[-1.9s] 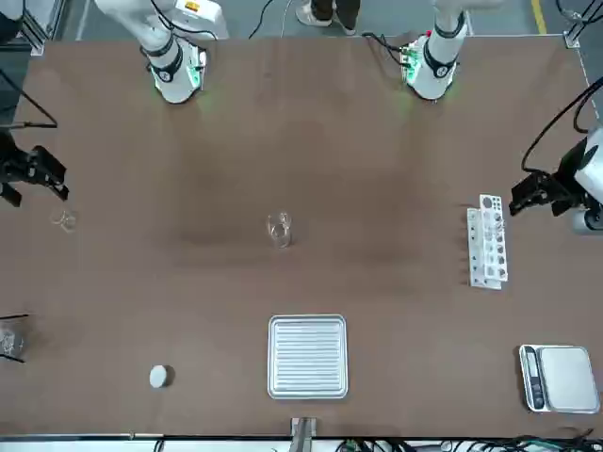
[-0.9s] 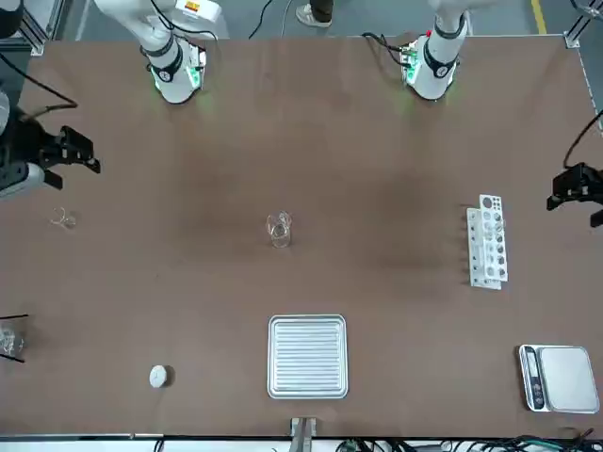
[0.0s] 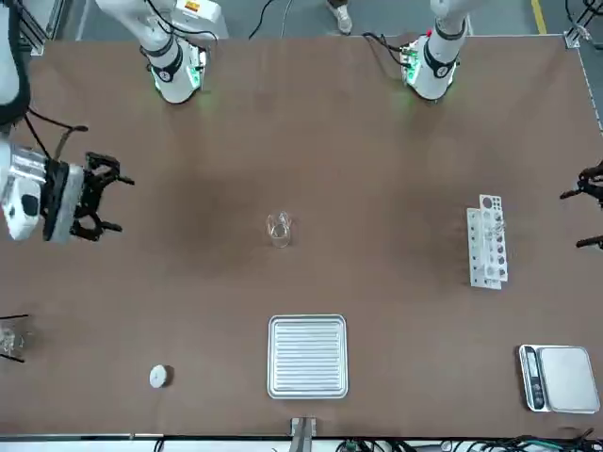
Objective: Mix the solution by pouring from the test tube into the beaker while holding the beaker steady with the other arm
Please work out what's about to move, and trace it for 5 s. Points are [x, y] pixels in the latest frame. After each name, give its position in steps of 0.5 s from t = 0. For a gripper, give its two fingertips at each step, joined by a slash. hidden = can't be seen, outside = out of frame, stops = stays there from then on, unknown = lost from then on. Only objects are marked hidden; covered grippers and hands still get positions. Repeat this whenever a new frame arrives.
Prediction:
left gripper: [134, 183]/[122, 229] [156, 220]/[149, 264] [192, 238]/[187, 279] [221, 240]/[218, 278] [240, 234]/[240, 271] [256, 227]/[257, 263] [263, 214]/[263, 250] [266, 216]/[266, 252] [270, 219]/[268, 253] [272, 216]/[271, 251] [274, 215]/[272, 249]
right gripper: [561, 197]/[577, 245] [539, 194]/[544, 238] [525, 197]/[530, 236] [503, 213]/[506, 248] [492, 219]/[494, 248] [486, 222]/[487, 245] [487, 223]/[489, 243] [487, 225]/[489, 241] [487, 227]/[488, 238] [492, 226]/[493, 236] [497, 221]/[498, 232]

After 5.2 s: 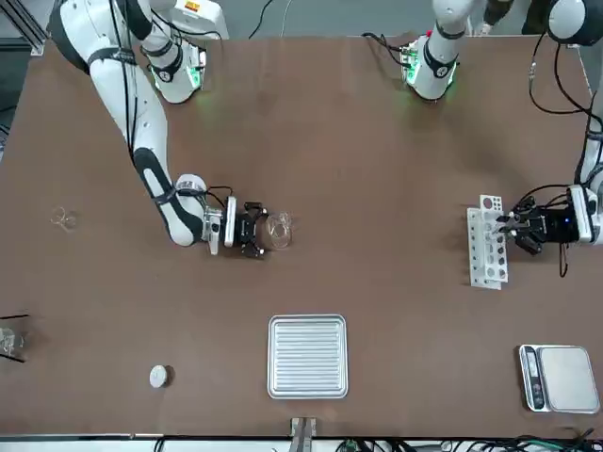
glass test tube: [500, 227] [503, 224] [499, 221] [469, 225] [422, 228] [376, 232] [338, 231] [318, 225] [313, 223] stops
right gripper: [497, 219]/[498, 230] [499, 215]/[501, 225] [493, 210]/[494, 220] [461, 214]/[460, 225] [413, 218]/[412, 228] [365, 221]/[364, 232] [326, 222]/[324, 233] [303, 218]/[302, 230] [296, 217]/[296, 228] stops

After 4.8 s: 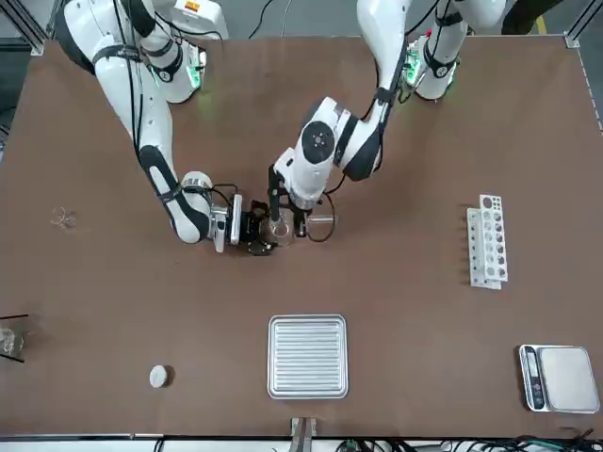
glass test tube: [311, 220] [310, 220] [309, 221] [307, 224] [307, 225] [307, 225] [306, 225] [306, 226] [320, 225] [350, 239] [383, 262]
right gripper: [292, 217]/[293, 226] [291, 217]/[292, 226] [291, 218]/[292, 227] [289, 220]/[290, 229] [289, 220]/[290, 230] [289, 220]/[290, 230] [288, 220]/[289, 230] [288, 221]/[289, 230] [302, 222]/[303, 231] [334, 235]/[335, 245] [371, 256]/[372, 267]

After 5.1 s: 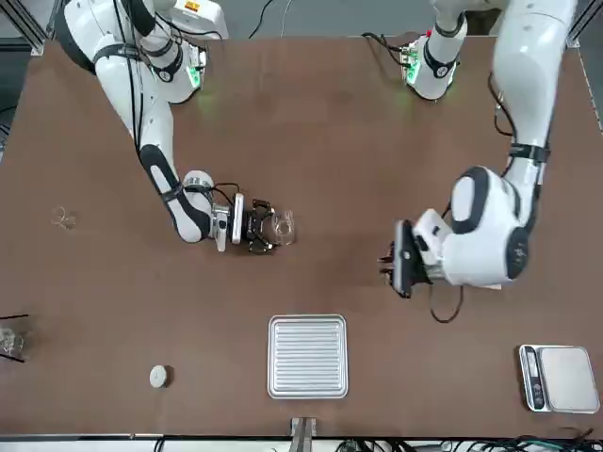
glass test tube: [390, 266] [438, 245] [487, 223] [501, 223] [507, 229] [504, 221] [503, 218] [505, 218] [505, 218] [503, 219] [500, 224]
left gripper: [283, 213]/[283, 245] [281, 213]/[281, 248] [279, 214]/[278, 251] [273, 215]/[271, 252] [266, 215]/[263, 252] [239, 224]/[235, 261] [220, 240]/[211, 277] [211, 259]/[193, 294] [197, 270]/[173, 296] [173, 256]/[147, 275] [130, 239]/[99, 253]
right gripper: [379, 260]/[380, 271] [428, 233]/[430, 244] [478, 207]/[480, 217] [496, 205]/[497, 215] [505, 209]/[507, 220] [500, 207]/[502, 217] [500, 205]/[502, 215] [503, 203]/[504, 213] [503, 202]/[505, 213] [501, 207]/[503, 217] [497, 214]/[498, 223]

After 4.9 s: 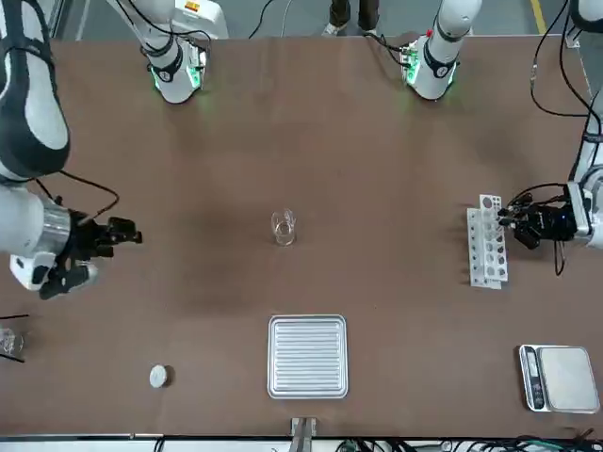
left gripper: [141, 241]/[111, 255] [85, 231]/[49, 243] [50, 206]/[11, 218] [41, 186]/[0, 196] [44, 176]/[1, 187] [52, 181]/[5, 193] [63, 198]/[18, 210] [77, 202]/[33, 214] [84, 181]/[39, 192] [83, 175]/[38, 186] [82, 176]/[37, 187]
right gripper: [497, 213]/[499, 222] [494, 218]/[495, 228] [490, 221]/[492, 231] [488, 224]/[489, 234] [488, 222]/[490, 238] [502, 210]/[506, 246] [544, 189]/[549, 231] [535, 201]/[544, 248] [500, 218]/[518, 266] [500, 222]/[534, 257] [492, 204]/[532, 227]

